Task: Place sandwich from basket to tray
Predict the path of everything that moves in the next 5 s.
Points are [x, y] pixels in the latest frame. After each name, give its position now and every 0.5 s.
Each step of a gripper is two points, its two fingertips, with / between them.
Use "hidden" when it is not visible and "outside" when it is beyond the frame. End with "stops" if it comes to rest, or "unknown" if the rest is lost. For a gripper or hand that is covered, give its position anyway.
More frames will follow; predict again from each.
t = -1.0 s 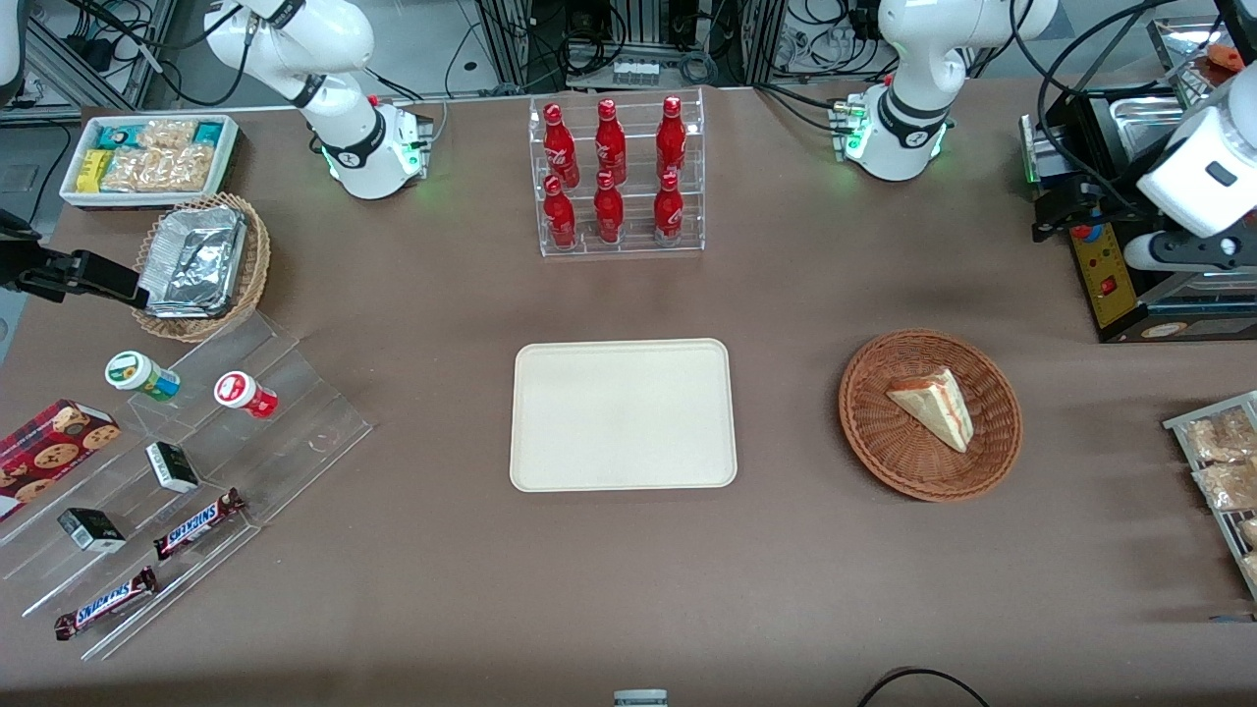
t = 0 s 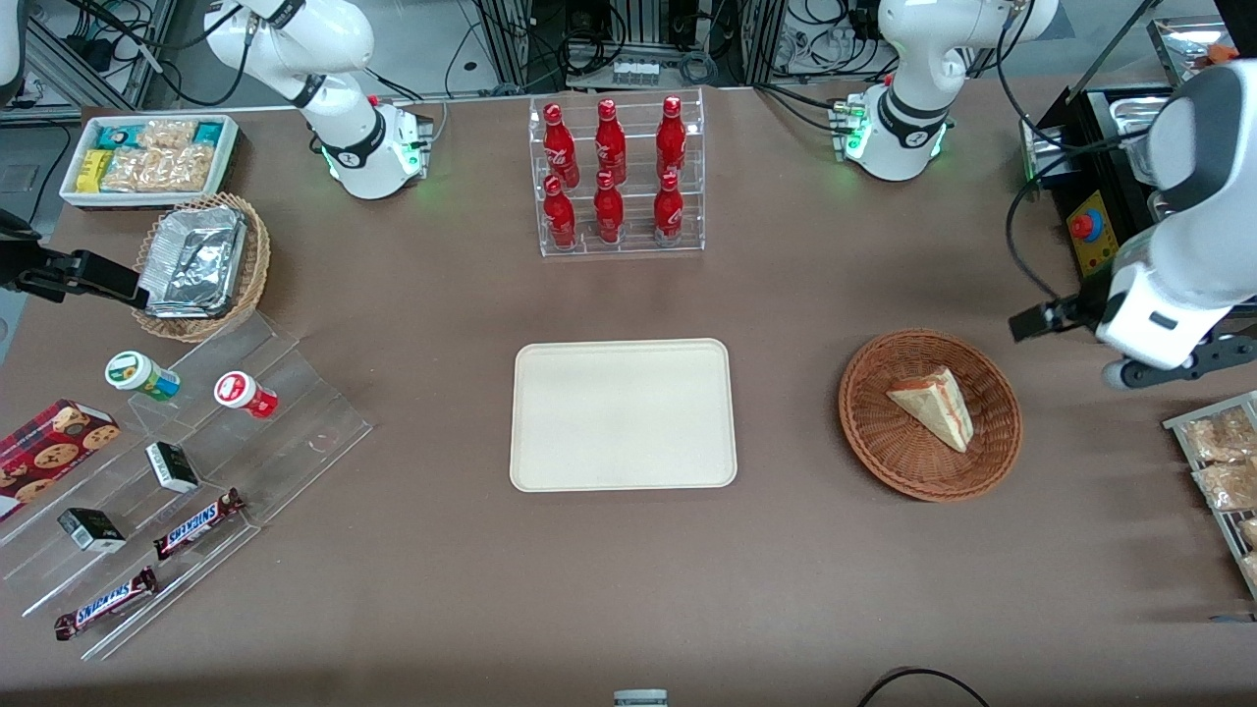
triangular sandwich: [937, 407] [937, 407] [937, 407] [937, 407] [937, 407] [937, 409] [901, 396] [832, 368] [728, 352] [634, 375] [612, 399]
gripper: [1018, 333]/[1087, 315] [965, 387]/[1011, 352] [941, 391]/[978, 358] [937, 396]/[972, 363] [926, 403]/[960, 370] [920, 400]/[944, 376] [934, 388]/[944, 379] [872, 334]/[882, 330] [719, 299]/[729, 298] [623, 341]/[632, 341] [611, 366]/[619, 366]

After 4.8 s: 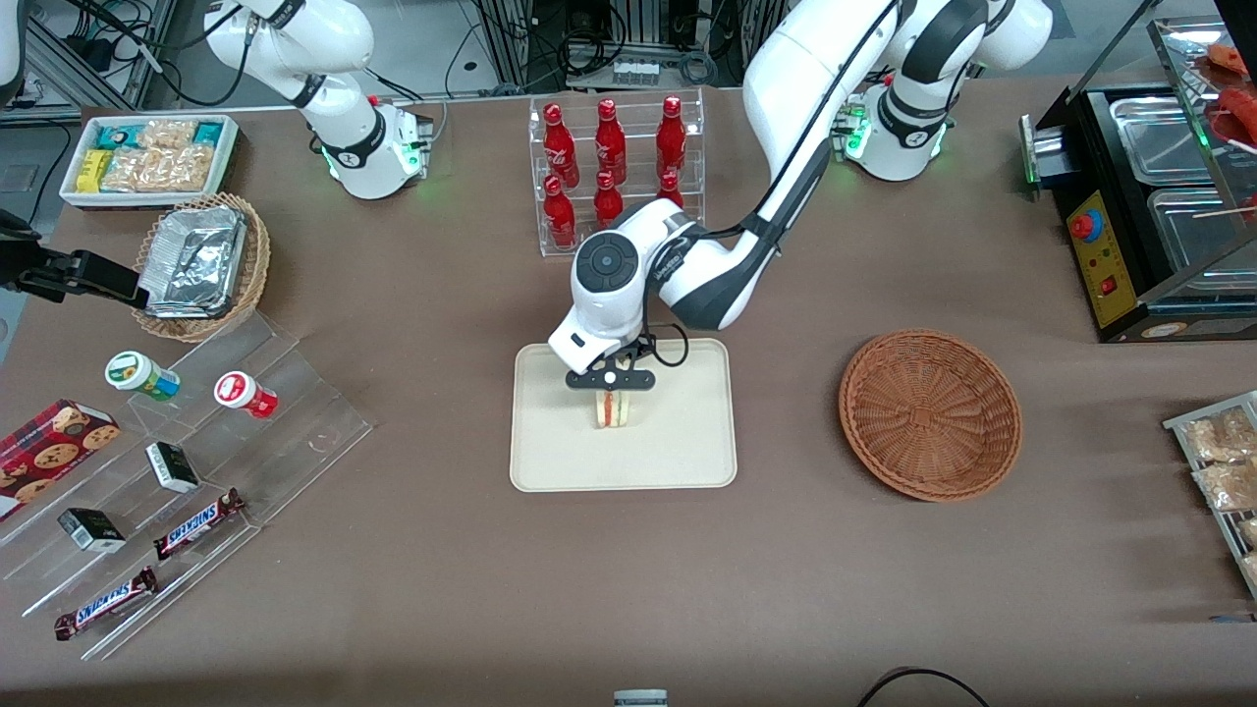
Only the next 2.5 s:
gripper: [609, 362]/[617, 362] [618, 377]/[627, 377] [603, 385]/[633, 385] [644, 340]/[706, 331] [822, 290]/[897, 276] [977, 261]/[1059, 258]

